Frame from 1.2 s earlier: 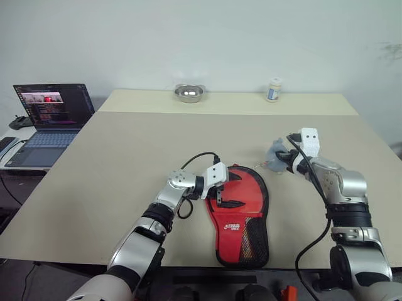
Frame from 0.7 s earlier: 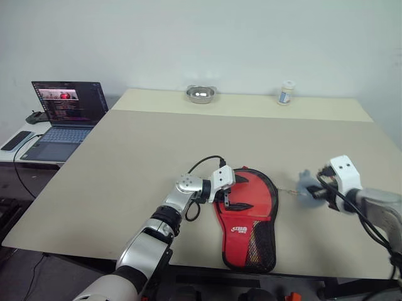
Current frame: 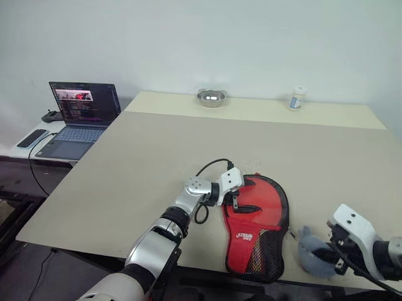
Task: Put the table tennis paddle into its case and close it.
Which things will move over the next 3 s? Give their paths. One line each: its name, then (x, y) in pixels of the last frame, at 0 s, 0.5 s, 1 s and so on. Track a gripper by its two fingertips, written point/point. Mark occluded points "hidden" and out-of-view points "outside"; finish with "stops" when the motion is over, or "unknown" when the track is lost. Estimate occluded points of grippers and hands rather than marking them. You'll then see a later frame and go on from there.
blue plush zipper charm: (316, 254) (315, 261) (318, 278) (314, 296) hidden hidden (276, 297)
red and black paddle case: (256, 225) (259, 228) (264, 231) (266, 232) (265, 231) (263, 230) (261, 228)
left gripper: (261, 209)/(256, 184) (263, 208)/(256, 183) (269, 211)/(263, 185) (271, 212)/(266, 186) (268, 212)/(263, 186) (264, 212)/(260, 186) (251, 203)/(247, 176)
right gripper: (312, 253)/(315, 250) (310, 260)/(313, 256) (312, 278)/(315, 275) (316, 299)/(320, 296) (310, 262)/(319, 251) (305, 225)/(317, 205) (301, 202)/(315, 180)

